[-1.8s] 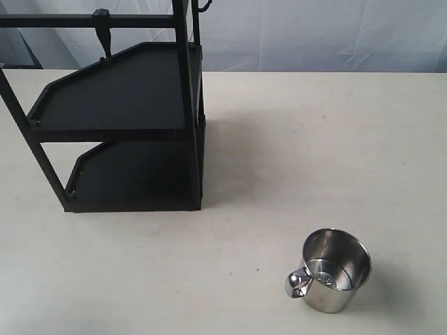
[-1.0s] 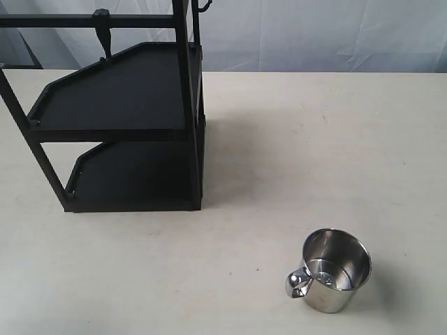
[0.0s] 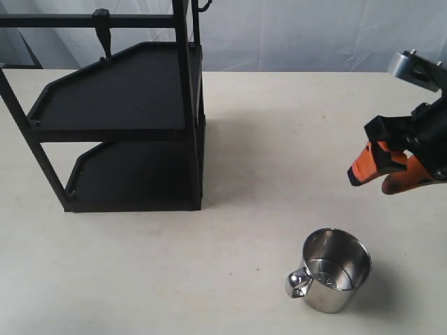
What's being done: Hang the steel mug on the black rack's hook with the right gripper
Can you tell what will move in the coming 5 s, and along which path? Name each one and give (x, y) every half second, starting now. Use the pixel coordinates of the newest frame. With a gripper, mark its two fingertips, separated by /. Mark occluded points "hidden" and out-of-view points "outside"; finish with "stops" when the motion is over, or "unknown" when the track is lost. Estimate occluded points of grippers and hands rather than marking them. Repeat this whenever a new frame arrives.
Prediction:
steel mug: (333, 271) (333, 271) (333, 271) (333, 271) (325, 268) (293, 264) (217, 226) (148, 147) (118, 106) (116, 107) (125, 107)
robot's right gripper: (357, 175)/(391, 182) (344, 214)/(384, 216) (345, 244)/(388, 236) (340, 252)/(382, 247) (356, 259)/(358, 259) (312, 269)/(313, 269) (245, 241)/(246, 242) (177, 178)/(178, 180) (149, 131)/(150, 133) (139, 145)/(140, 147) (151, 142)/(152, 144)

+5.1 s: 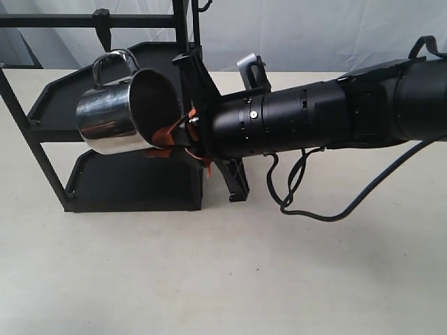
steel mug: (127, 107) (129, 107) (129, 107) (115, 110) (111, 107) stops
robot's right gripper: (151, 142)/(152, 145) (151, 141)/(152, 143) (152, 140)/(153, 142) (147, 128)/(160, 153) (146, 115)/(160, 142) (175, 94)/(190, 120) (220, 105)/(220, 106) (299, 92)/(299, 92) (306, 96)/(306, 96) (407, 25)/(407, 25) outside

